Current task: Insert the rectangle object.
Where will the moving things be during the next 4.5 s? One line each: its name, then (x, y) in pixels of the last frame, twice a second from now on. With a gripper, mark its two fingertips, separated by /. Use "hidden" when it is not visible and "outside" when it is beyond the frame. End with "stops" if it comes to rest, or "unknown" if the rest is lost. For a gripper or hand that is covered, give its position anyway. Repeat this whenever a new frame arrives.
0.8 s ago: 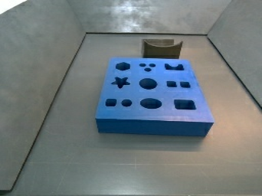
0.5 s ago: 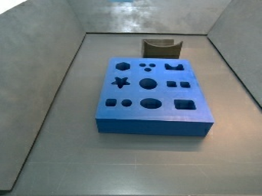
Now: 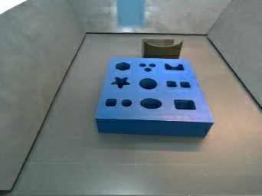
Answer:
light blue rectangular block: (131, 8) (149, 33) (164, 50) (178, 67) (185, 67) (188, 69) (189, 74) (190, 79) (190, 89) (188, 102)
robot gripper: outside (133, 32)/(166, 33) (148, 50)/(180, 51) (163, 68)/(194, 68) (171, 70)/(202, 68) (175, 72)/(205, 69) (177, 77)/(206, 75) (179, 82)/(206, 80) (178, 92)/(204, 91) (176, 106)/(201, 106)

